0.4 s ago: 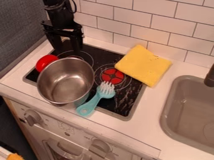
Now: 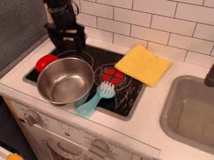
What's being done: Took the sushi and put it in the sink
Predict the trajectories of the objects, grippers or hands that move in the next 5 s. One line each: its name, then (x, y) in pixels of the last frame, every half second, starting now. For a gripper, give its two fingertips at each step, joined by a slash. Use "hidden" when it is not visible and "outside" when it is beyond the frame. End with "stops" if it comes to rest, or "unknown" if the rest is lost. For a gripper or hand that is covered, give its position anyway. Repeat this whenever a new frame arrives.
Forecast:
red and white toy sushi: (47, 64) (47, 64) (46, 64) (42, 63) (39, 62) (40, 46) (91, 34) (144, 49) (155, 50) (161, 58) (178, 84)
black robot gripper: (61, 51)/(80, 53) (47, 54)/(66, 57) (32, 56)/(52, 61) (28, 64)/(47, 69) (32, 67)/(46, 69) (34, 51)/(50, 54) (84, 40)/(100, 42) (135, 54)/(152, 59) (145, 55)/(163, 60) (147, 58)/(166, 63) (144, 58)/(170, 63)

